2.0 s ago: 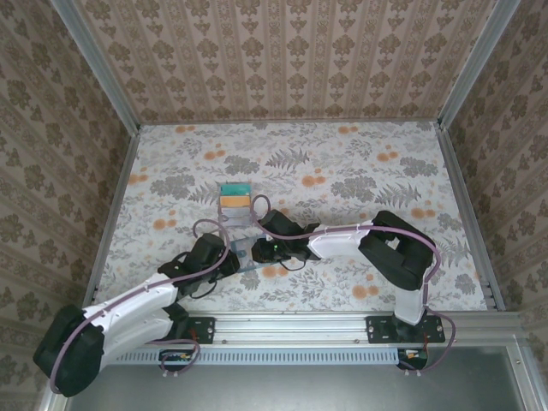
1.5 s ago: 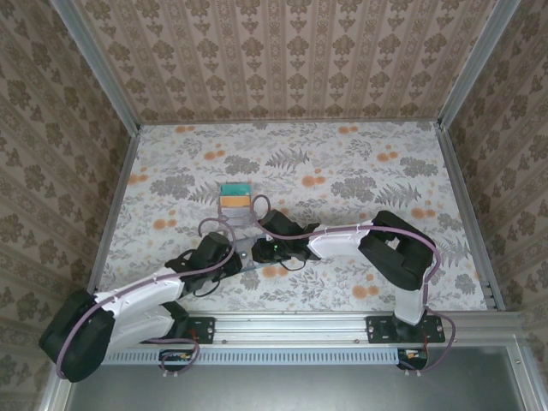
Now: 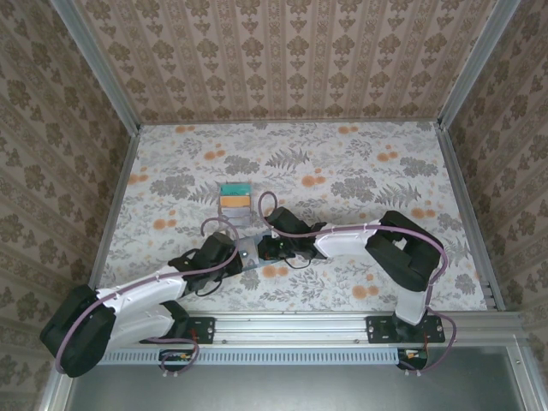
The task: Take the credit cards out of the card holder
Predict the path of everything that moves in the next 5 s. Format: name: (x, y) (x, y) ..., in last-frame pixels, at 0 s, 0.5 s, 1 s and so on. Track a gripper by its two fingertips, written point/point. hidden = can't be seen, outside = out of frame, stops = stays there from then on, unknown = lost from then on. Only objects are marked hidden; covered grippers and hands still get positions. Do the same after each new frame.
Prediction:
robot's left gripper: (237, 261)/(238, 261) (238, 261)/(238, 261) (238, 261)/(238, 261) (239, 260)/(239, 260) (240, 259)/(240, 259) (240, 259)/(240, 259) (239, 260)/(239, 260) (243, 260)/(245, 260) (242, 260)/(249, 259) stops
robot's right gripper: (259, 253)/(261, 253) (255, 254)/(259, 253) (255, 254)/(258, 254) (258, 255)/(262, 254) (259, 254)/(260, 254) (261, 253)/(262, 253) (264, 251)/(265, 251) (272, 248)/(273, 248) stops

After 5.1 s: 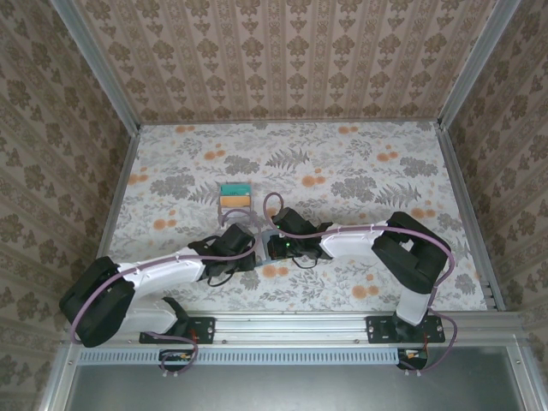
pale grey credit card: (255, 247) (257, 246) (258, 244) (258, 244) (259, 242) (263, 239) (271, 236) (279, 233) (263, 213) (250, 210) (240, 212)
robot's left gripper: (245, 259)/(250, 259) (247, 259)/(252, 258) (247, 259)/(252, 258) (247, 259)/(252, 258) (248, 258)/(250, 258) (248, 258)/(249, 258) (248, 258)/(249, 258) (244, 260)/(246, 260) (210, 248)/(239, 242) (179, 257)/(207, 247) (176, 261)/(205, 250)
robot's right gripper: (270, 250)/(271, 250) (268, 250)/(272, 250) (265, 248)/(269, 248) (263, 250)/(267, 250) (267, 248)/(267, 248) (270, 248)/(270, 248) (279, 243)/(279, 243) (287, 234)/(288, 234) (276, 218)/(276, 218) (249, 200)/(249, 199) (243, 208)/(244, 208)

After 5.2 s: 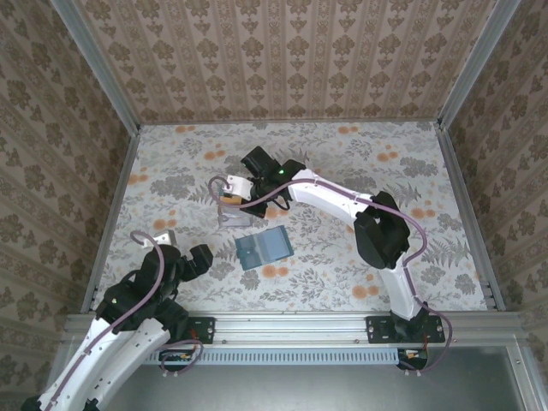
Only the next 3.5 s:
robot's left gripper: (176, 261)/(205, 250) (176, 261)/(205, 250) (176, 261)/(205, 250) (182, 259)/(210, 247) (184, 231)/(216, 221) (142, 217)/(171, 202) (149, 211)/(178, 204) (160, 203)/(190, 199)
robot's right gripper: (242, 207)/(243, 207) (240, 205)/(240, 205) (241, 213)/(243, 205) (252, 203)/(258, 193) (292, 189)/(312, 180) (346, 188)/(379, 186) (371, 185)/(402, 188) (372, 188)/(402, 191)

